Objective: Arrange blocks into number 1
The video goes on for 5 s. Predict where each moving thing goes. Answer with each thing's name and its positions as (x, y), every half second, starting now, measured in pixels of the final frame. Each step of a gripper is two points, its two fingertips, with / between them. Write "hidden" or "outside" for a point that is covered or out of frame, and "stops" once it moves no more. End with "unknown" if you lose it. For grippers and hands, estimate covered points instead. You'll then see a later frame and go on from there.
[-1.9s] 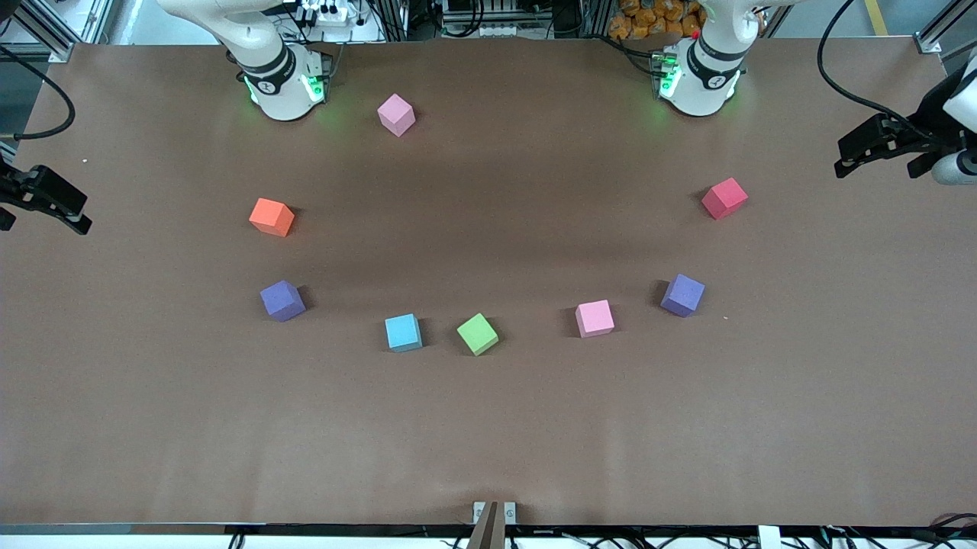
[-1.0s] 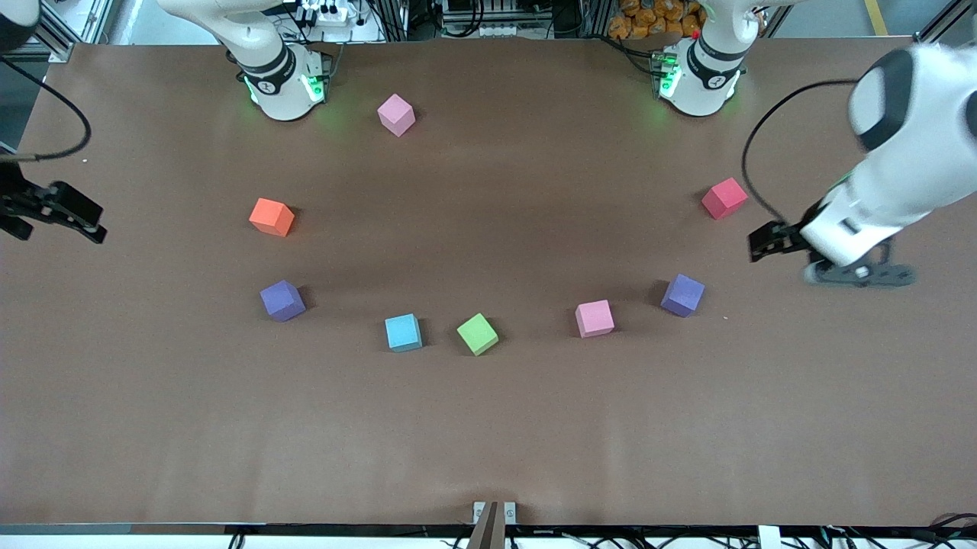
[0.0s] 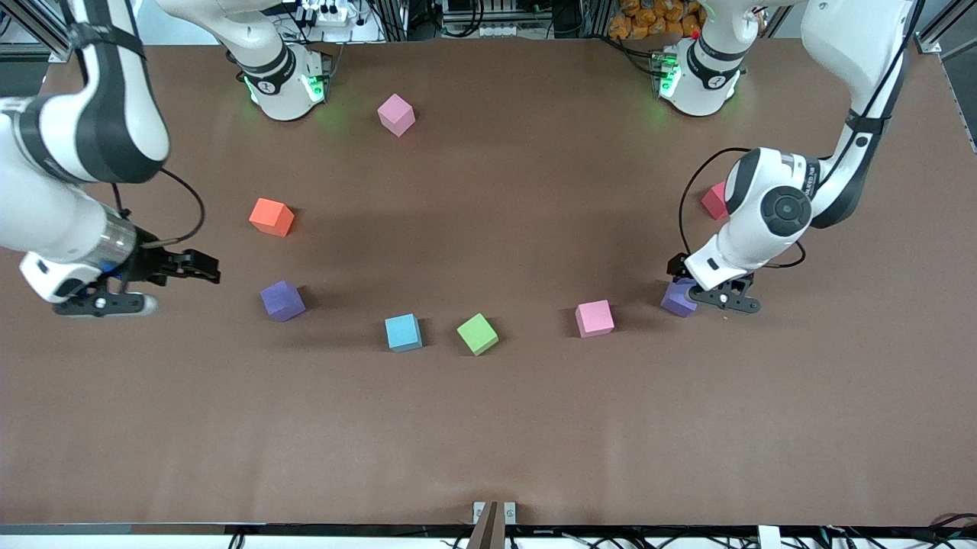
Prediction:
purple block: (682, 296) (681, 297) (677, 297) (600, 246) (535, 187) (507, 145) (491, 126) (488, 125) (489, 125) (490, 130) hidden
purple block: (282, 300) (282, 300) (282, 300) (282, 300) (283, 301) (284, 303) (284, 305) (283, 301) (295, 294) (306, 290) (359, 264)
robot's left gripper: (677, 280)/(718, 290) (666, 285)/(705, 297) (667, 290)/(692, 297) (590, 239)/(616, 243) (522, 178)/(547, 181) (493, 134)/(517, 136) (478, 118)/(502, 120) (477, 118)/(499, 119) (477, 119)/(501, 119) (460, 136)/(497, 134) (481, 163)/(522, 156)
robot's right gripper: (168, 281)/(218, 278) (213, 305)/(258, 291) (237, 301)/(278, 286) (247, 302)/(286, 288) (256, 310)/(295, 295) (270, 309)/(295, 301) (271, 311)/(294, 304) (264, 306)/(287, 301) (279, 298)/(302, 296) (290, 294)/(313, 293) (331, 277)/(354, 277)

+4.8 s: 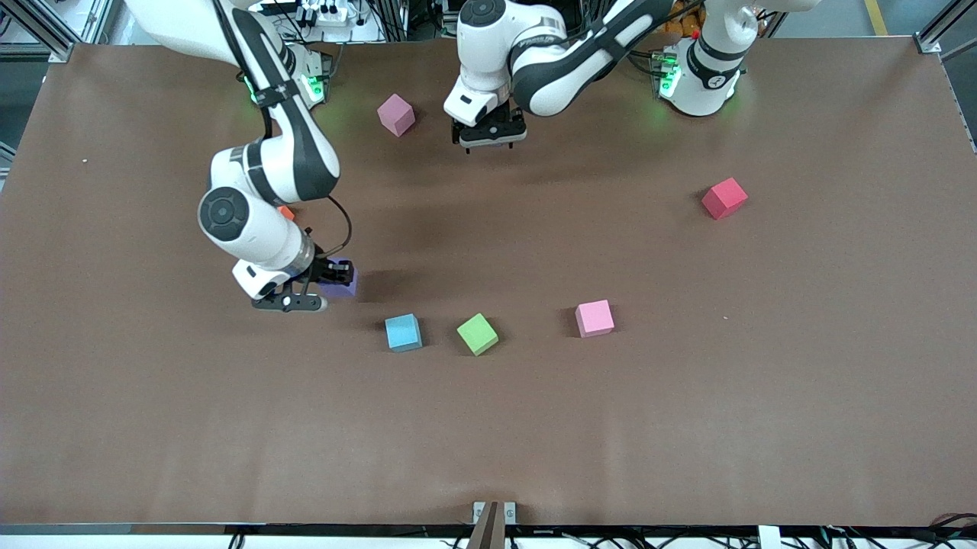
purple block: (339, 279) (398, 233) (454, 190) (467, 176) (480, 162) (488, 154) (491, 153) (492, 154) (492, 154) hidden hidden
pink block: (594, 319) (594, 319) (594, 319) (594, 319) (594, 319) (595, 319) (596, 321) hidden (550, 259) (521, 222) (500, 189)
robot's left gripper: (468, 150)/(507, 145) (537, 211)/(580, 205) (614, 276)/(658, 267) (616, 313)/(657, 302) (598, 325)/(639, 314) (578, 316)/(618, 305) (577, 315)/(612, 306) (575, 313)/(601, 307) (538, 273)/(562, 268) (499, 220)/(523, 215) (483, 182)/(506, 178)
robot's right gripper: (323, 281)/(346, 282) (356, 259)/(379, 259) (441, 187)/(463, 186) (462, 169)/(483, 166) (474, 155)/(494, 153) (476, 153)/(497, 152) (478, 153)/(503, 151) (477, 155)/(510, 153) (427, 175)/(465, 176) (314, 202)/(355, 203) (251, 244)/(293, 246)

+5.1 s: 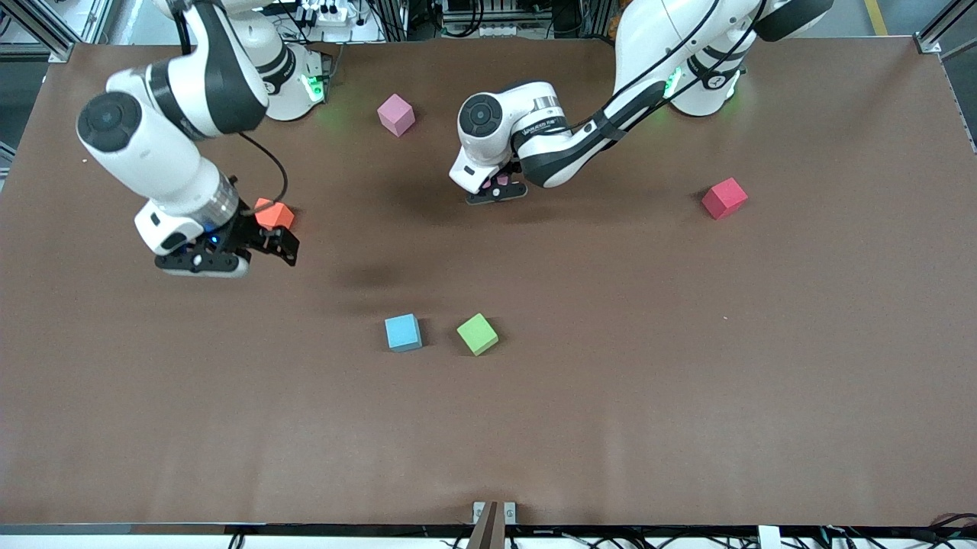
light blue block: (403, 332) (403, 332) (403, 332) (403, 332) (403, 332) (411, 316) (420, 298) (445, 262) (474, 228) (491, 209) (494, 203)
robot's left gripper: (483, 179)/(505, 175) (477, 171)/(500, 167) (478, 170)/(500, 167) (472, 169)/(504, 164) (464, 192)/(503, 183) (544, 245)/(587, 233) (648, 243)/(693, 236) (725, 234)/(768, 231) (724, 219)/(762, 212) (714, 210)/(749, 201) (716, 203)/(750, 192)
robot's right gripper: (250, 258)/(292, 260) (301, 307)/(349, 304) (356, 328)/(400, 323) (367, 332)/(408, 325) (383, 334)/(424, 325) (393, 338)/(424, 331) (407, 327)/(430, 324) (426, 261)/(449, 260) (467, 225)/(488, 224) (481, 211)/(501, 209) (485, 202)/(505, 200)

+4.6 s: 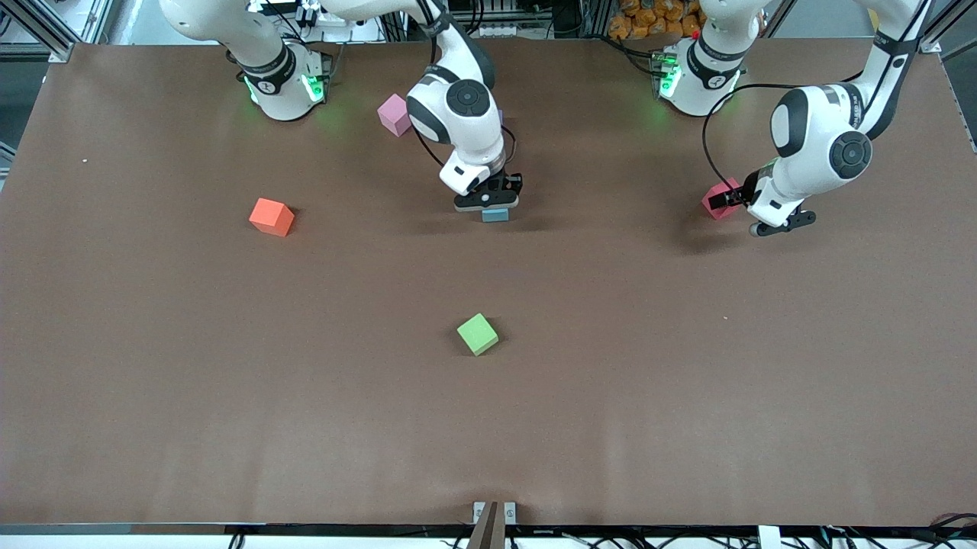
red block: (724, 200) (723, 203) (723, 206) (722, 209) (680, 236) (607, 242) (563, 253) (533, 255) (519, 246) (505, 236) (499, 232)
robot's left gripper: (714, 207)/(749, 197) (715, 204)/(749, 193) (713, 205)/(741, 196) (713, 212)/(735, 206) (668, 237)/(693, 235) (597, 240)/(622, 241) (539, 247)/(563, 248) (513, 243)/(538, 245) (493, 230)/(517, 232) (487, 226)/(511, 228) (482, 226)/(506, 227)
robot's right gripper: (484, 206)/(505, 204) (484, 201)/(504, 199) (475, 203)/(509, 201) (405, 246)/(446, 247) (296, 303)/(337, 312) (204, 319)/(250, 325) (115, 296)/(172, 300) (69, 270)/(130, 274) (40, 254)/(104, 260) (26, 251)/(92, 256) (14, 250)/(82, 254)

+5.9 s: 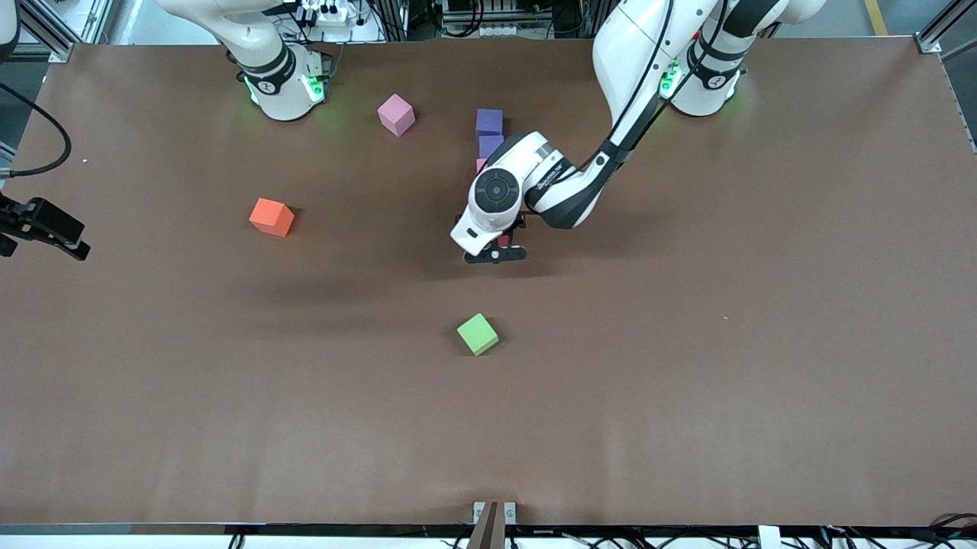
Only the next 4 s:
robot's left gripper: (469, 230)/(506, 227) (492, 260)/(535, 251) (645, 283)/(693, 268) (791, 232)/(842, 212) (883, 174)/(945, 160) (856, 178)/(920, 170) (832, 211)/(897, 207) (818, 214)/(883, 211) (826, 213)/(891, 209)

